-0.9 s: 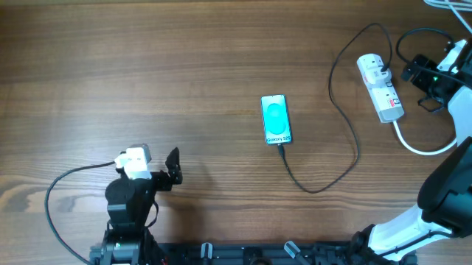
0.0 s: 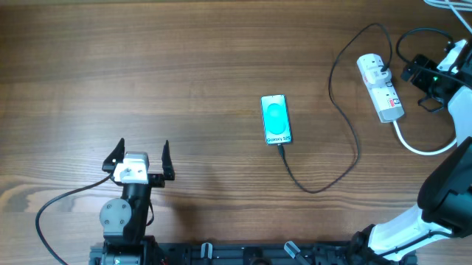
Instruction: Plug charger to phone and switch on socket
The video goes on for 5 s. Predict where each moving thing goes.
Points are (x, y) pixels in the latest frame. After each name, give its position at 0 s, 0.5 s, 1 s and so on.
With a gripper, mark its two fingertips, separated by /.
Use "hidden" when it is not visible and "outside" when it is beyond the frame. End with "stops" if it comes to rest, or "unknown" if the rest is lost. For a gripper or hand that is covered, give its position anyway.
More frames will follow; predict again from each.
robot's right gripper: (406, 68)/(436, 86) (406, 68)/(436, 86) (406, 68)/(436, 86) (406, 68)/(436, 86) (430, 32)/(469, 50) (382, 38)/(426, 46) (345, 101)/(380, 105) (329, 116)/(363, 117) (324, 120)/(358, 117) (323, 129)/(357, 127) (323, 139)/(356, 137)

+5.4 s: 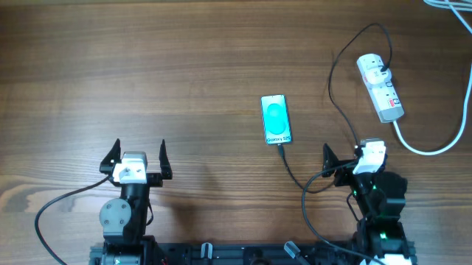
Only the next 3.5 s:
robot's right gripper: (326, 145)/(360, 142) (334, 138)/(373, 133) (344, 135)/(385, 134) stops

